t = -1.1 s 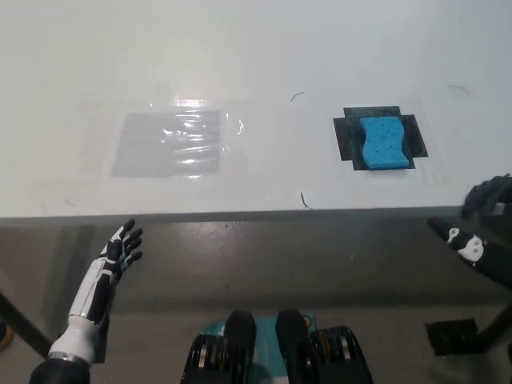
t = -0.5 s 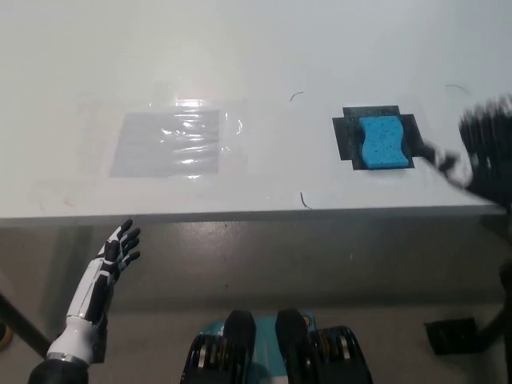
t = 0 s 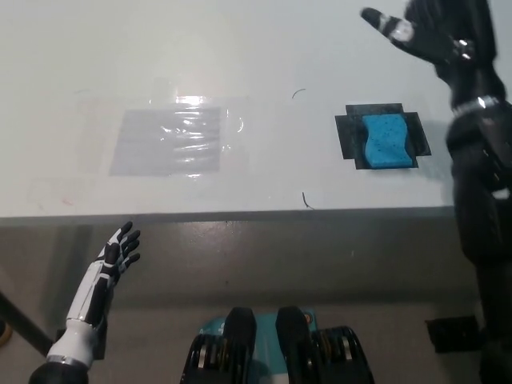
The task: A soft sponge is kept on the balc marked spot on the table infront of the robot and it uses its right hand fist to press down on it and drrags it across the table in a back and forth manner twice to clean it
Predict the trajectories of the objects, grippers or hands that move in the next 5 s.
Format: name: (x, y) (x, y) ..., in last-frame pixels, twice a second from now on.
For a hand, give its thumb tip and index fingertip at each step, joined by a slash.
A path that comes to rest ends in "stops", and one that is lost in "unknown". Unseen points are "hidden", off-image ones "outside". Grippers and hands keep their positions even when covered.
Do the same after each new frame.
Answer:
blue sponge: (386, 142) (386, 142) (386, 142) (385, 142) (383, 144) (336, 151) (297, 157) (334, 154) (442, 150) (487, 153) (441, 151)
left robot hand: (114, 245)/(130, 222) (113, 252)/(130, 231) (114, 255)/(130, 234) (114, 255)/(131, 234) (115, 256)/(132, 235) (115, 256)/(132, 235) (114, 255)/(131, 234) stops
right robot hand: (363, 12)/(409, 14) (334, 21)/(378, 21) (337, 71)/(372, 72) (359, 108)/(364, 112) (356, 113)/(362, 115) (309, 120)/(315, 121) (269, 125)/(276, 127) (303, 124)/(310, 126) (412, 118)/(419, 120) (464, 116)/(470, 121) (418, 115)/(424, 119)

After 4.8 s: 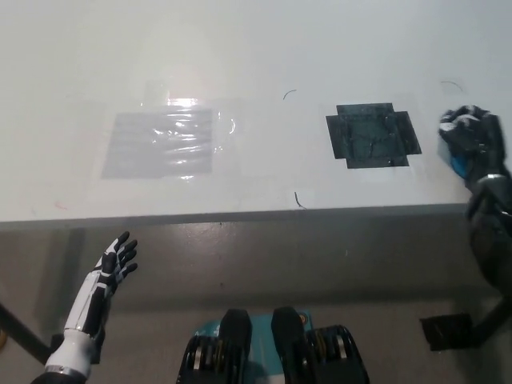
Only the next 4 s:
blue sponge: (467, 151) (401, 150) (361, 149) (372, 144) stops
left robot hand: (111, 253)/(128, 233) (111, 253)/(127, 233) (110, 253)/(127, 233) (110, 254)/(126, 234) (110, 259)/(126, 240) (110, 260)/(126, 242) (110, 261)/(126, 243) (104, 256)/(120, 236) (102, 257)/(118, 237)
right robot hand: (446, 115)/(452, 119) (377, 115)/(383, 120) (333, 113)/(340, 121) (362, 54)/(366, 70) (386, 30)/(390, 54) (384, 126)/(389, 150) (404, 265)/(426, 297) (371, 313)/(393, 330) (371, 303)/(391, 322)

